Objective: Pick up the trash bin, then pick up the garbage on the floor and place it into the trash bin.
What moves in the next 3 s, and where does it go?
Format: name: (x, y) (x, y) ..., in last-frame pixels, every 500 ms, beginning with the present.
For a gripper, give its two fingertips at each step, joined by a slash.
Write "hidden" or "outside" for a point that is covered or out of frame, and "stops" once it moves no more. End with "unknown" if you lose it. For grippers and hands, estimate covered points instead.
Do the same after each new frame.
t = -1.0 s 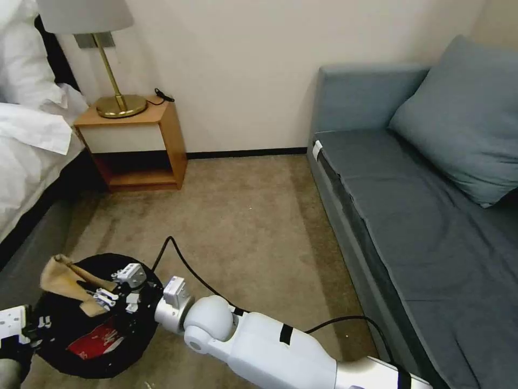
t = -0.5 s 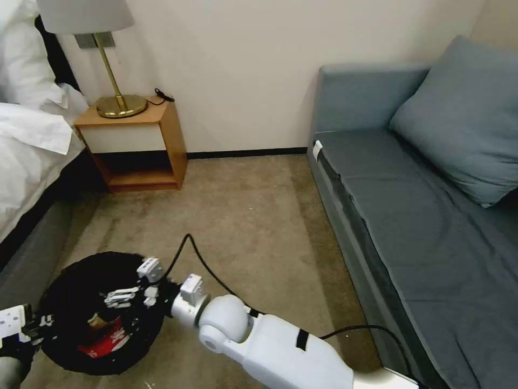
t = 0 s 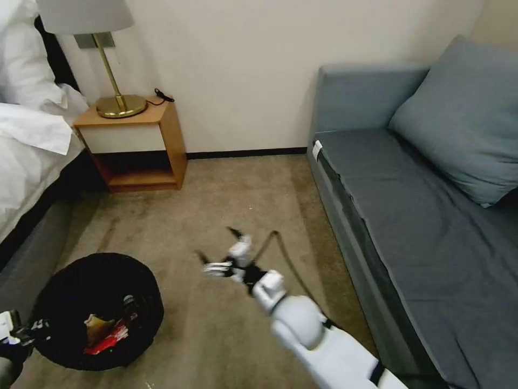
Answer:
trash bin with black liner: (98, 312) (88, 318) (83, 322) (80, 325) stops
crumpled brown paper: (99, 329) (90, 337) hidden hidden hidden hidden (79, 350)
robot's left gripper: (49, 313)/(50, 313) (33, 329)/(34, 328) (32, 340)/(46, 330) outside/(42, 290) (76, 258)/(126, 253) (121, 280)/(167, 280) (120, 279)/(166, 279)
robot's right gripper: (225, 229)/(195, 251) (304, 252)/(272, 266) (316, 267)/(282, 279) (317, 267)/(283, 278) (350, 274)/(312, 280) (354, 265)/(313, 272) (353, 265)/(312, 272)

